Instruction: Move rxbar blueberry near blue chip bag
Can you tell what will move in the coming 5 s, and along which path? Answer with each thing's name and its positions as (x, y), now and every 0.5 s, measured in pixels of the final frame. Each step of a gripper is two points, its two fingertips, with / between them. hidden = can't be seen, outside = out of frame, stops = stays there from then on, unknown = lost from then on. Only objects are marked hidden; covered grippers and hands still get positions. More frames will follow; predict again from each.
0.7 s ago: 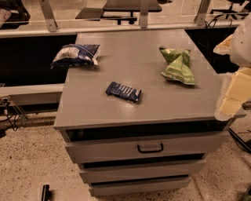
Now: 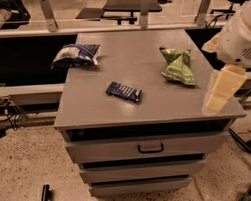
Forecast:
blue rxbar blueberry bar: (124, 92) (124, 92) (124, 92) (124, 92) (124, 92) (124, 92) (124, 92) (123, 90) (124, 90) (124, 90) (124, 83)
robot gripper with yellow fingers: (209, 112)/(204, 48) (178, 105)/(176, 45) (156, 100)/(157, 47) (141, 99)/(146, 53) (133, 103)/(141, 61) (130, 103)/(135, 72) (127, 102)/(129, 82) (126, 99)/(129, 86) (127, 98)/(129, 86) (128, 98)/(130, 85) (128, 91)/(130, 78)

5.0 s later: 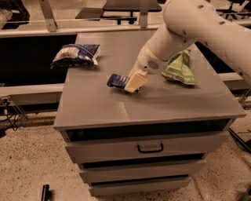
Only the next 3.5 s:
blue rxbar blueberry bar: (124, 83) (126, 72) (124, 63) (120, 57) (118, 57) (118, 60) (119, 64) (119, 64)
robot gripper with yellow fingers: (128, 91)/(130, 78) (130, 79)/(132, 67) (128, 69)/(129, 58) (124, 63)/(126, 53) (122, 63)/(124, 52) (120, 64)/(122, 50) (120, 68)/(126, 43) (122, 70)/(129, 38)

